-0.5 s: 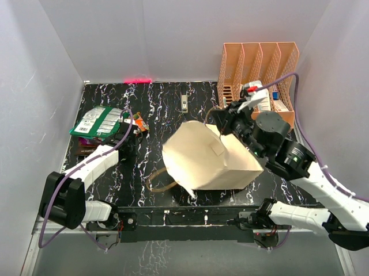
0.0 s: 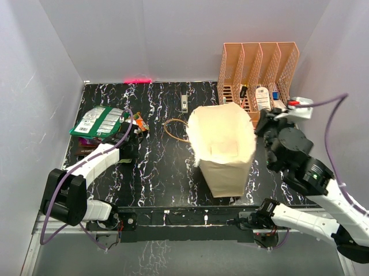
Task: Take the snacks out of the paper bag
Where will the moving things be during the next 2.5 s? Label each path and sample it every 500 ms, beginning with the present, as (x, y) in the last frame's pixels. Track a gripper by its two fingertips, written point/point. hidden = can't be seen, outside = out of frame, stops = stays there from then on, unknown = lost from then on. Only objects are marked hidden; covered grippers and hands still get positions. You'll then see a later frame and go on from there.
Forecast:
paper bag: (223, 148) (243, 150) stops
robot's left gripper: (127, 155)/(132, 155) (129, 151)/(146, 152) (135, 143)/(152, 146) (149, 136)/(164, 136) (143, 84)/(159, 86) (114, 77)/(132, 82)
robot's right gripper: (263, 109)/(263, 110) (266, 124)/(268, 124) (272, 123)/(281, 125) (273, 121)/(294, 123) (305, 114)/(328, 111) (299, 95)/(322, 90)

